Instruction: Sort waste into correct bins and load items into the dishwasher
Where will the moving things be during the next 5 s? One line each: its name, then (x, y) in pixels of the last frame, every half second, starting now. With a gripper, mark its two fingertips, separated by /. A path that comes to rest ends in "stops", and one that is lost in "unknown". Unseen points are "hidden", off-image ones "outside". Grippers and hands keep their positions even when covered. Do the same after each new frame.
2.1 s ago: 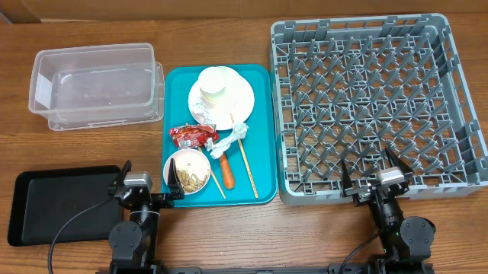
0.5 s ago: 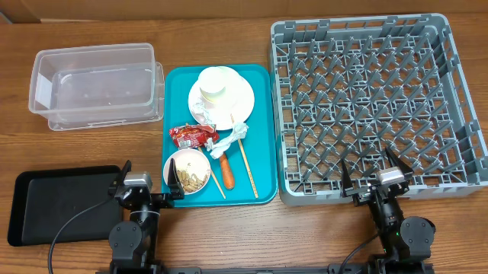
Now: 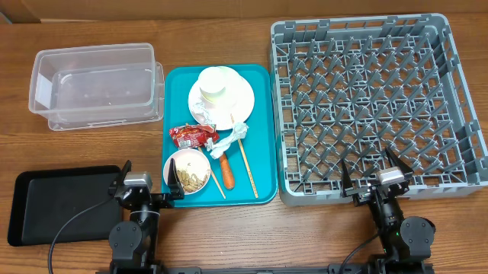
crumpled white napkin: (229, 140) (229, 140) (229, 140) (229, 140) (229, 140) (229, 140) (233, 136) (237, 132) (240, 129) (233, 110) (178, 45)
robot's left gripper: (130, 162)/(171, 159) (130, 162)/(171, 159) (118, 163)/(163, 160) (135, 156)/(179, 155) (172, 142)/(210, 141) (200, 132)/(237, 150) (204, 136)/(236, 156) (213, 133)/(239, 150) (221, 145)/(231, 153) (230, 123)/(230, 123) (160, 71)/(160, 71)

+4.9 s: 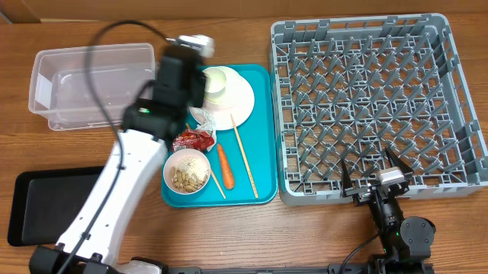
crumpled white napkin: (196, 47) (104, 37) (124, 66) (136, 84) (135, 85) (133, 86) stops
black tray: (66, 205) (66, 205) (66, 205) (66, 205) (66, 205) (68, 203) (69, 200) (74, 194) (87, 174) (99, 167) (102, 167)
robot's left gripper: (183, 74)/(183, 74) (115, 66)/(115, 66) (115, 75)/(121, 73) (105, 90)/(112, 87) (57, 158)/(57, 158) (67, 199)/(67, 199) (90, 196)/(90, 196) (108, 164)/(109, 164) (130, 139)/(130, 139) (148, 138)/(148, 138) (143, 132)/(143, 132)

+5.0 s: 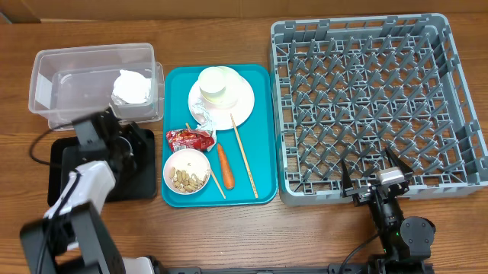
crumpled white napkin: (131, 88) (131, 88) (131, 88) (131, 88) (131, 89) (132, 97) stops
robot's left gripper: (143, 132)/(143, 132) (75, 158)/(75, 158) (100, 96)/(100, 96) (106, 78)/(106, 78) (115, 99)/(115, 99) (114, 114)/(115, 114) (112, 114)/(112, 114) (87, 119)/(87, 119) (52, 158)/(52, 158) (63, 174)/(63, 174) (68, 166)/(68, 166)

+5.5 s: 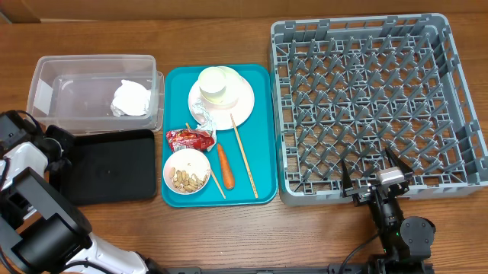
red snack wrapper: (191, 140) (191, 140) (191, 140) (191, 140) (191, 140) (191, 140) (191, 140) (191, 138) (190, 128) (161, 93) (132, 90)
robot's left gripper: (70, 145)/(70, 145) (71, 134)/(71, 133) (73, 144)/(74, 143) (135, 109)/(137, 108) (201, 129)/(213, 127) (198, 134)/(214, 132) (194, 139)/(211, 137) (200, 140)/(207, 139) (198, 134)/(198, 134) (172, 78)/(172, 78) (81, 76)/(81, 76)

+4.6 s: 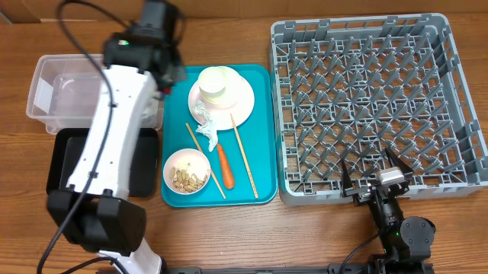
red snack wrapper: (153, 85) (127, 91) (101, 96) (85, 100) stops
robot's left gripper: (155, 77)/(155, 77) (77, 80)/(77, 80) (90, 92)/(102, 84) (90, 85)/(124, 61) (166, 118)/(198, 108) (206, 129)/(233, 128) (197, 124)/(222, 121) (198, 125)/(221, 122) (201, 123)/(215, 121) stops

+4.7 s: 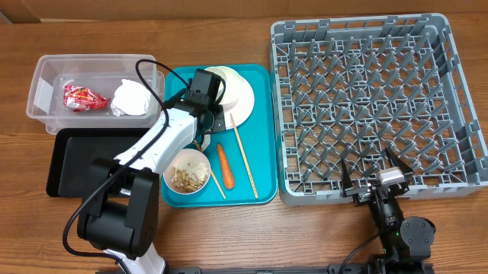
twisted white paper scrap: (203, 127) (203, 127) (203, 127) (203, 127) hidden hidden (117, 106) stops
robot's left gripper: (208, 122)/(209, 122) (200, 123)/(216, 121) (200, 126)/(215, 125) (201, 128)/(213, 127) (201, 129)/(201, 129) (180, 69)/(180, 69) (116, 82)/(117, 82) (107, 108)/(127, 96) (129, 94)/(158, 68) (192, 127)/(213, 120) (227, 156)/(240, 152)

